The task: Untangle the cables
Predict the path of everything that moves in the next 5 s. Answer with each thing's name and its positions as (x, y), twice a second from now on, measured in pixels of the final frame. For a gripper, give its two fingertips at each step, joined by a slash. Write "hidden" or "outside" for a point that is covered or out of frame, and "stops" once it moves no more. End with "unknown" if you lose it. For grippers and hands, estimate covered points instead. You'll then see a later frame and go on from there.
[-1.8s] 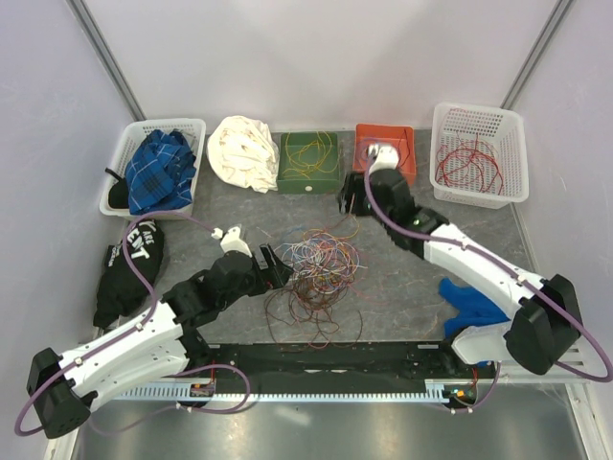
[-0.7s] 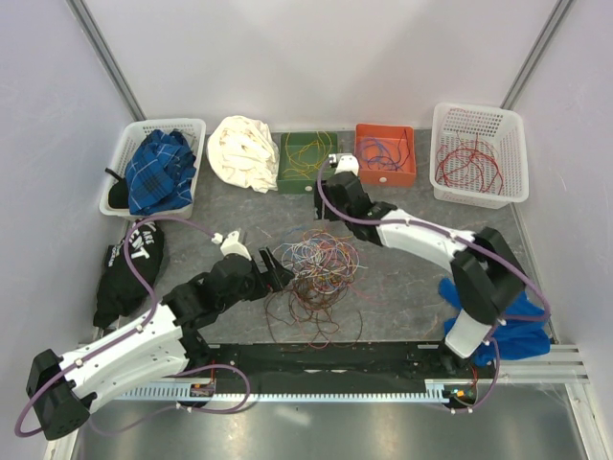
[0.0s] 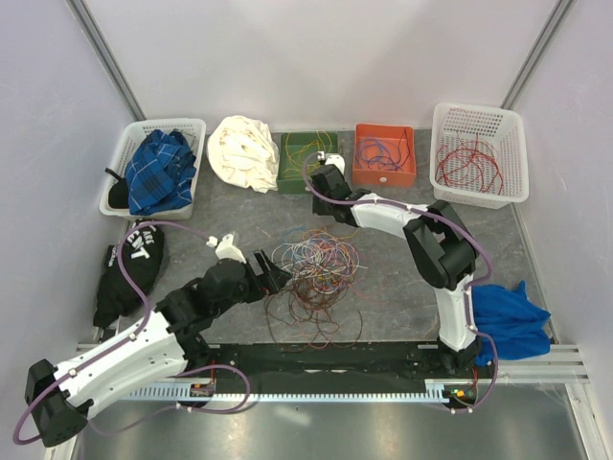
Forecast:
red cable: (326, 248) (334, 226) (339, 217) (339, 214) (336, 215) (322, 186) (303, 142) (304, 169) (307, 180) (320, 196) (345, 194)
blue cable: (308, 251) (315, 257) (319, 260) (320, 261) (319, 260) (315, 250) (312, 241) (314, 252) (315, 252) (331, 243) (351, 231)
robot's left gripper: (265, 283)/(289, 274) (259, 272)/(283, 263) (270, 225)/(287, 236) (321, 225)/(334, 252) (356, 219)/(370, 244) (339, 186)/(339, 186) (318, 156)/(318, 156) (330, 180)/(330, 180) (333, 187)/(333, 187) (274, 181)/(304, 185) (322, 241)/(338, 264)
robot's right gripper: (319, 205)/(319, 205) (323, 172)/(323, 172) (362, 133)/(362, 133) (351, 147)/(351, 147) (345, 154)/(345, 154) (382, 175)/(393, 171) (355, 220)/(380, 206) (322, 219)/(339, 201) (296, 216)/(298, 213) (341, 175)/(341, 175) (362, 160)/(362, 160)

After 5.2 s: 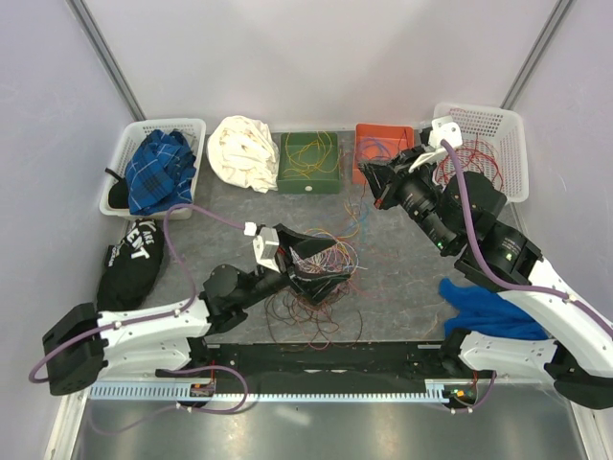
red cable: (352, 195) (351, 194) (359, 170) (401, 121) (449, 157) (470, 164) stops
blue cable: (352, 232) (354, 236) (341, 246) (323, 259) (318, 262) (314, 266) (312, 272) (316, 252) (301, 199) (308, 188) (311, 184)
robot's left gripper: (336, 241)/(349, 271) (360, 239)/(374, 271) (380, 251)/(380, 251) (315, 292)/(315, 292) (310, 285)/(310, 285) (306, 288)/(306, 288) (306, 291)/(306, 291) (317, 245)/(317, 245) (331, 177)/(331, 177) (349, 172)/(349, 172) (348, 182)/(348, 182)
robot's right gripper: (363, 161)/(363, 161) (363, 162)/(363, 162) (367, 162)/(367, 162) (432, 64)/(432, 64) (481, 64)/(481, 64) (541, 57)/(541, 57) (479, 118)/(501, 137) (454, 77)/(481, 98) (394, 175)/(417, 181) (326, 216)/(347, 205) (320, 211)/(344, 198)

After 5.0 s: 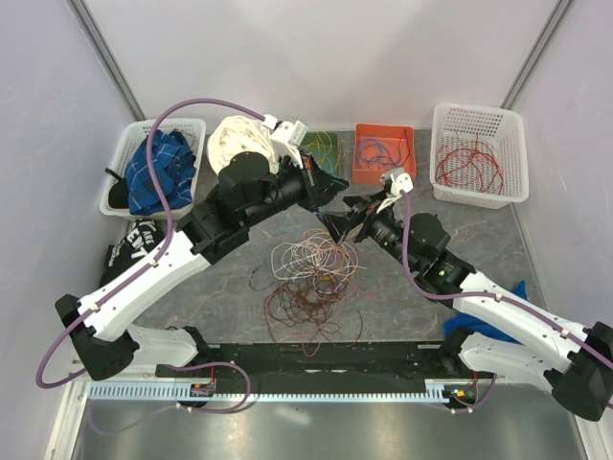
blue cable: (311, 184) (318, 182) (344, 173) (375, 124) (376, 147) (382, 152) stops
pink cable: (337, 268) (337, 268) (337, 268) (337, 268) (337, 268) (337, 268) (337, 268) (337, 268) (337, 268) (337, 268) (334, 251)
robot's left gripper: (348, 182)/(348, 182) (346, 187)/(346, 187) (306, 195)/(336, 202) (256, 231)/(285, 226) (251, 264)/(278, 257) (253, 277)/(280, 269) (256, 282)/(281, 274) (258, 288)/(282, 279) (266, 294)/(291, 284) stops
robot's right gripper: (320, 212)/(344, 198) (332, 198)/(332, 198) (356, 171)/(356, 171) (397, 103)/(397, 103) (400, 112)/(400, 112) (389, 129)/(414, 135) (424, 134)/(449, 147) (403, 206)/(424, 215) (342, 251)/(363, 247) (323, 247)/(346, 240) (326, 244)/(326, 244)

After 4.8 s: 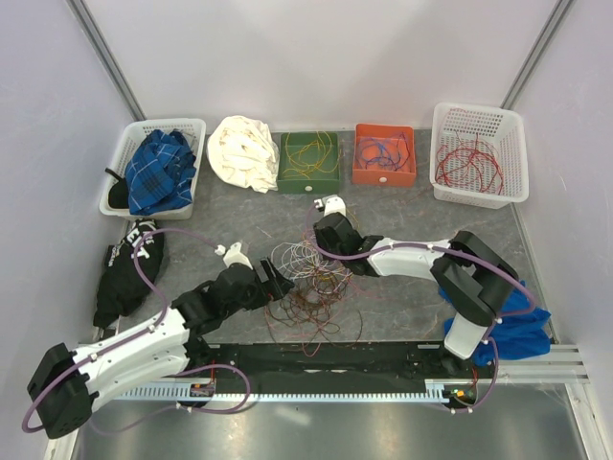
pink cable: (337, 266) (328, 221) (360, 176) (404, 139) (391, 136) (361, 163) (355, 175) (349, 176) (336, 170) (325, 166) (332, 172)
robot's left gripper: (268, 293)/(291, 283) (264, 286)/(287, 277) (258, 255)/(280, 247) (269, 248)/(289, 242) (307, 213)/(328, 227) (311, 180)/(333, 209) (354, 185)/(371, 222) (363, 196)/(363, 196) (321, 135)/(321, 135) (334, 134)/(334, 134) (339, 138)/(339, 138)
robot's right gripper: (322, 245)/(331, 243) (322, 220)/(322, 220) (365, 147)/(365, 147) (455, 70)/(455, 70) (403, 91)/(403, 91) (377, 130)/(377, 130) (366, 140)/(366, 140) (364, 150)/(364, 150) (370, 170)/(394, 167) (320, 205)/(341, 192) (310, 203)/(329, 192)

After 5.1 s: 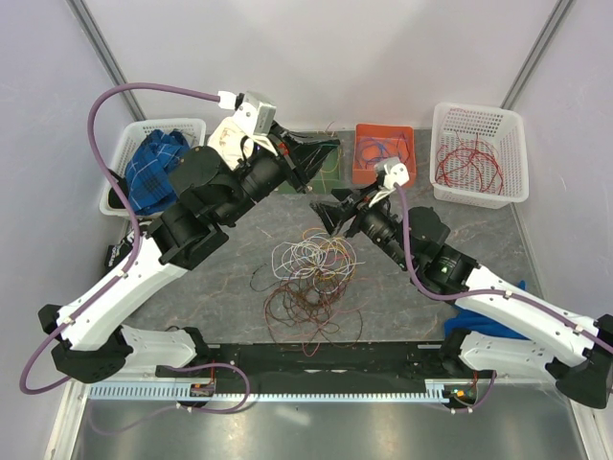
pink cable: (332, 172) (332, 173) (332, 171) (332, 169) (334, 170) (340, 179) (340, 186) (331, 180) (319, 177) (327, 182) (322, 192)
robot's left gripper: (339, 139)/(339, 139) (342, 145)/(342, 145) (339, 144)/(339, 144) (332, 119)/(332, 119) (337, 113)/(337, 113) (349, 125)/(349, 125) (349, 137)/(349, 137) (325, 126)/(325, 126) (328, 126)/(328, 126) (324, 129)/(324, 129) (322, 140)/(322, 140)
robot's right gripper: (313, 201)/(333, 190) (313, 202)/(338, 189) (313, 209)/(337, 194) (310, 225)/(331, 206) (316, 224)/(336, 205) (315, 213)/(339, 197) (315, 196)/(334, 186) (321, 194)/(348, 180) (321, 204)/(350, 184) (309, 214)/(337, 190) (310, 199)/(315, 195)

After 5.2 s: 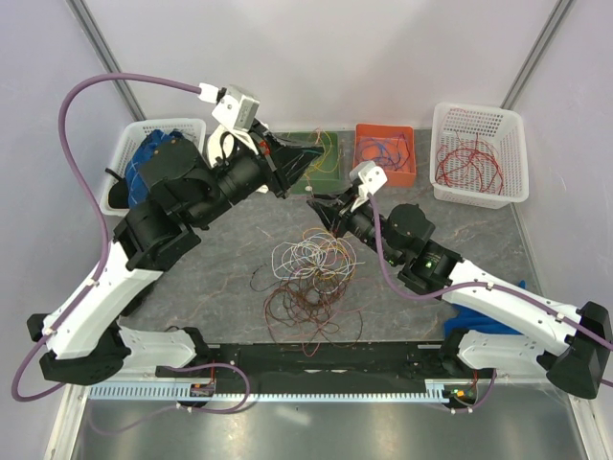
pink cable: (320, 195) (321, 201) (341, 184) (378, 127) (441, 103) (460, 131) (461, 149) stops
robot's left gripper: (323, 146)/(323, 146) (317, 162)/(317, 162) (264, 172)/(298, 178) (236, 207)/(266, 200) (253, 245)/(281, 239) (257, 269)/(285, 262) (262, 274)/(290, 268) (266, 275)/(292, 268) (271, 280)/(296, 273) (273, 287)/(298, 279) (273, 287)/(298, 279)
robot's right gripper: (309, 198)/(313, 195) (311, 193)/(311, 193) (348, 162)/(348, 162) (413, 113)/(413, 113) (470, 90)/(470, 90) (503, 111)/(503, 111) (485, 116)/(510, 136) (428, 127)/(454, 144) (354, 201)/(380, 203) (350, 244)/(373, 243) (350, 250)/(372, 249)

